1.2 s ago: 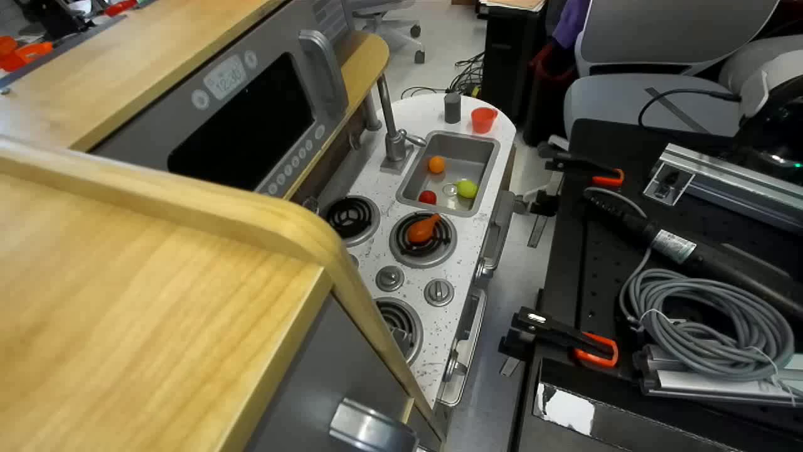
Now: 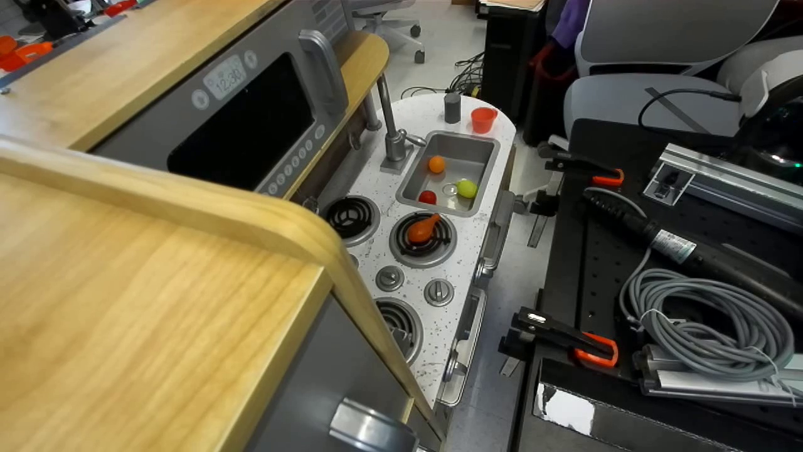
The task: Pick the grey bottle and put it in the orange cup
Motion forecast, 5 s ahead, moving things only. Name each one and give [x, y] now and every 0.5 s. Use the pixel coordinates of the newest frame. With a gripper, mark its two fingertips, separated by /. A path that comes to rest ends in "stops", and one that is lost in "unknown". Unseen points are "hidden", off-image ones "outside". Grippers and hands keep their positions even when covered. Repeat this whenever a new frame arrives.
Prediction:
gripper: outside outside outside [536, 0]/[524, 23] [531, 53]/[524, 74] [514, 67]/[507, 89] [492, 75]/[484, 97] [477, 83]/[469, 103] [462, 89]/[455, 110] [454, 103]/[449, 117] [452, 95]/[449, 105]

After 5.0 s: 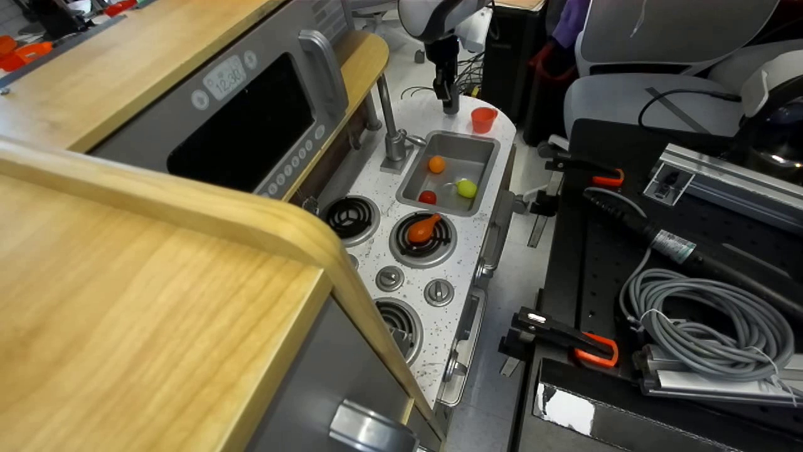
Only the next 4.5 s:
grey bottle: [450, 99] [456, 80] [474, 81] [484, 86] [486, 88] [489, 91] [493, 88] [489, 94] [485, 103] [482, 111]
gripper: [452, 95]/[449, 105] [455, 73]/[452, 83] [477, 75]/[474, 83] [494, 97]/[491, 106] [490, 109]/[488, 118] [486, 94]/[484, 103] [494, 84]/[491, 93] [490, 89]/[486, 99] [487, 101]/[483, 111] [481, 95]/[475, 110]

